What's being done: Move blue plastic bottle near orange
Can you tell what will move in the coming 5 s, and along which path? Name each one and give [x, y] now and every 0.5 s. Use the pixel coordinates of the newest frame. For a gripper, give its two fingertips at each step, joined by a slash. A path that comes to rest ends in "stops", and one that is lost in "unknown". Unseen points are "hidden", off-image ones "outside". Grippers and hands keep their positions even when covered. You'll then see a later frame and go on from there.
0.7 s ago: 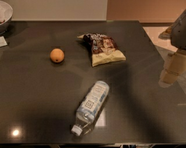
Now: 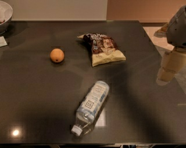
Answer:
blue-labelled plastic bottle: [91, 106] [91, 106] [91, 106] [91, 106] [91, 106] [91, 106] [91, 106] [91, 106] [91, 106] [89, 103] [83, 92]
robot gripper: [154, 35]/[160, 84] [136, 36]/[149, 84] [119, 39]/[139, 85] [105, 44]/[131, 89] [95, 52]/[127, 93] [86, 61]/[123, 98] [83, 69]/[120, 102] [81, 78]/[117, 105] [80, 86]/[114, 108] [85, 89]/[103, 102] [83, 79]/[98, 93]

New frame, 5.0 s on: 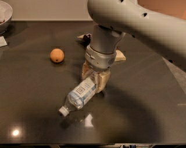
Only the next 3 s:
blue-labelled plastic bottle: [83, 92] [72, 83] [61, 74] [59, 73] [56, 72] [59, 69] [61, 66]
robot gripper: [83, 79]/[98, 93] [74, 72]/[86, 85] [65, 64]/[75, 77] [64, 63]/[71, 76] [62, 62]/[68, 75] [64, 61]/[70, 72] [66, 58]/[72, 69]

